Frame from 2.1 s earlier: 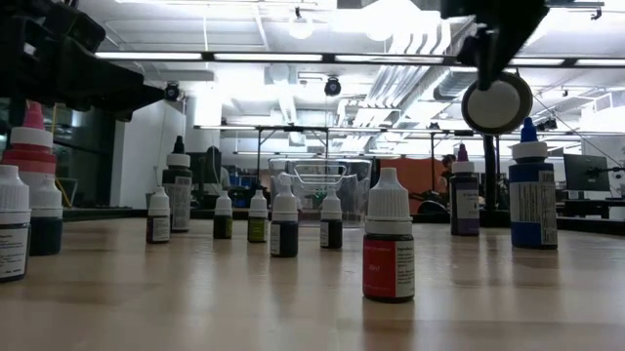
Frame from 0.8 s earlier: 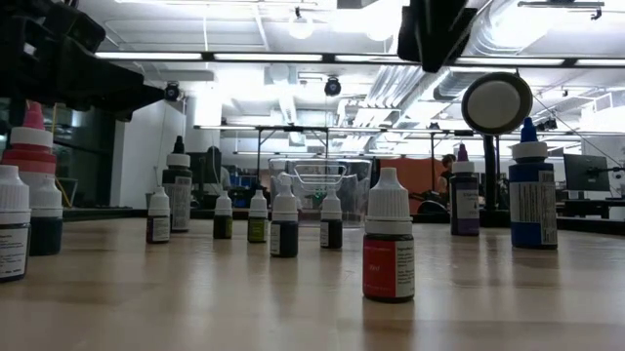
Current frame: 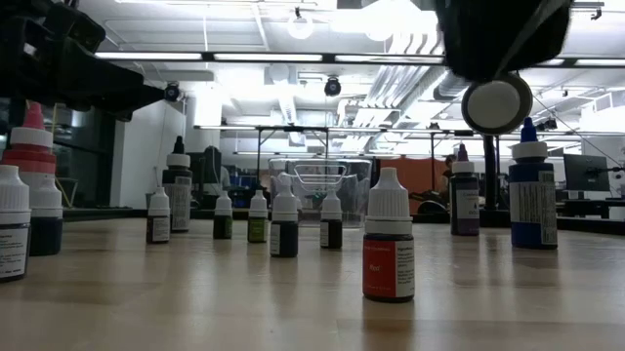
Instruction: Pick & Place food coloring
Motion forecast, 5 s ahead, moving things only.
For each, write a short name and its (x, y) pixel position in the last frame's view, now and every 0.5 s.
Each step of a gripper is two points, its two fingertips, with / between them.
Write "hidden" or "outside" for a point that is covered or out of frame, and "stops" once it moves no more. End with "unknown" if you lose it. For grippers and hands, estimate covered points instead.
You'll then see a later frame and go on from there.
small red-label food coloring bottle: (389, 237) (389, 237) (389, 237) (389, 237) (389, 237) (389, 237) (387, 237) (373, 190) (348, 7) hidden (302, 58)
robot's right gripper: (463, 16)/(472, 81) (422, 96)/(392, 125) (409, 162)/(374, 174) (406, 196)/(370, 202) (403, 217)/(367, 219) (400, 217)/(372, 219) (389, 215)/(377, 216) (374, 156)/(364, 163) outside outside (300, 51)/(304, 53)

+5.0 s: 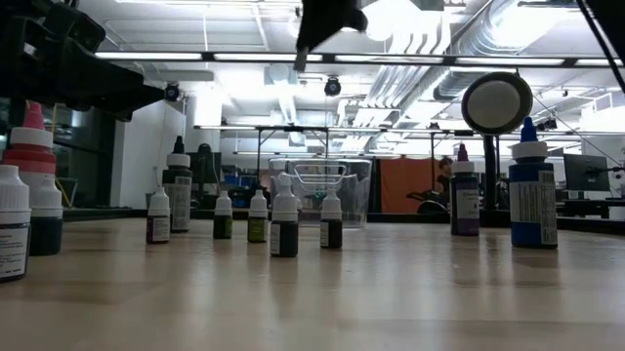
small red-label food coloring bottle: (302, 58) (310, 107) (318, 157) (318, 194) (312, 199) (308, 203) (307, 206) stops
robot's right gripper: (300, 51)/(304, 53) (308, 126)/(312, 127) (318, 167)/(321, 168) (317, 186)/(319, 186) (314, 190)/(317, 190) (305, 198)/(309, 198) (304, 202)/(309, 202) (303, 201)/(308, 201) (302, 201)/(309, 201) stops

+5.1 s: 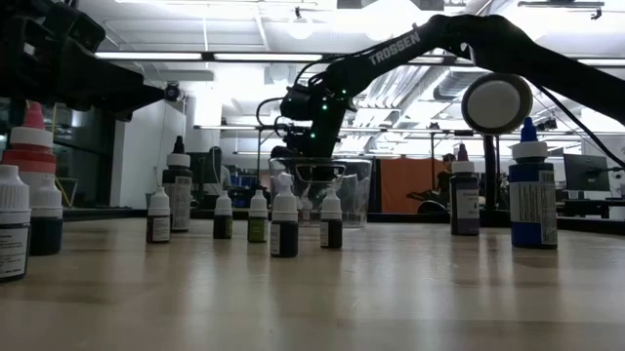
robot's right gripper: (297, 198)/(308, 199) (300, 177)/(311, 178) (297, 111)/(303, 116) (321, 58)/(323, 70) (353, 33)/(355, 50) (396, 98)/(393, 117) (343, 190)/(342, 200) (333, 197)/(326, 202) (328, 204)/(320, 208) (328, 216)/(320, 218) (333, 219)/(326, 221)

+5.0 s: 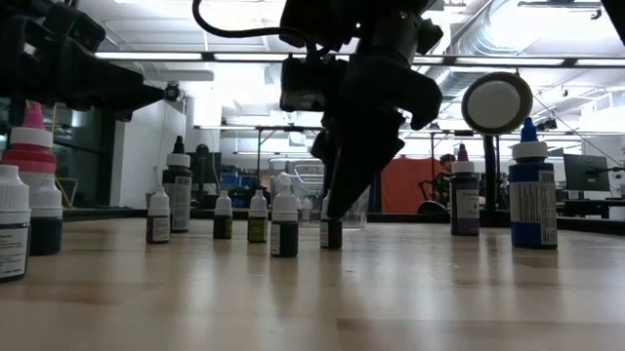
small dark bottle with white cap: (331, 221) (331, 221) (331, 221) (331, 221) (331, 221) (324, 211) (301, 136) (296, 93) (311, 110) (321, 130) (320, 151)
robot's right gripper: (333, 219)/(326, 221) (331, 218)/(326, 220) (331, 212)/(326, 215) (332, 211)/(327, 215) (331, 212)/(327, 214) (330, 211)/(328, 212) (297, 127)/(297, 130) (286, 64)/(287, 66) (307, 100)/(310, 101) (320, 125)/(322, 126) (319, 145)/(322, 146)

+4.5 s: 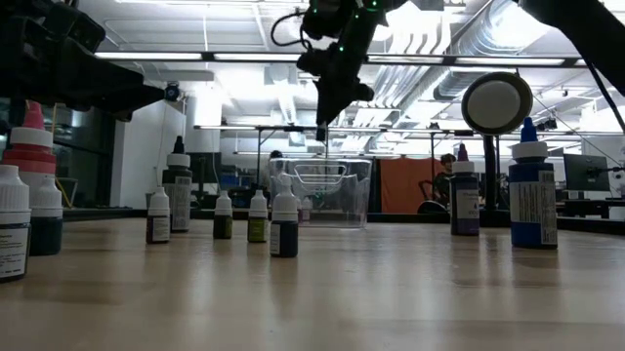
small dark bottle with white cap: (321, 130) (320, 151) (322, 178) (318, 193) (323, 201) (322, 208) stops
robot's right gripper: (320, 125)/(322, 126) (319, 145)/(322, 146) (321, 172)/(324, 173) (316, 185)/(318, 186) (320, 196)/(323, 196) (320, 201)/(323, 202) (317, 204)/(321, 205) (312, 203)/(321, 203) (307, 152)/(316, 155) (295, 61)/(302, 67) outside/(281, 8)

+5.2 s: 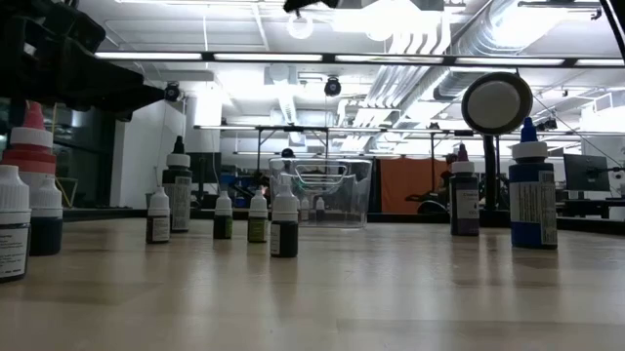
robot's right gripper: outside/(286, 10) (329, 57)/(322, 70) (329, 144)/(320, 148) (307, 162)/(302, 164) (292, 167)/(287, 171) (289, 187)/(284, 188) (285, 206)/(280, 205) (282, 209)/(277, 208) (282, 210)/(278, 209) (287, 212)/(283, 210) (287, 212)/(286, 211)

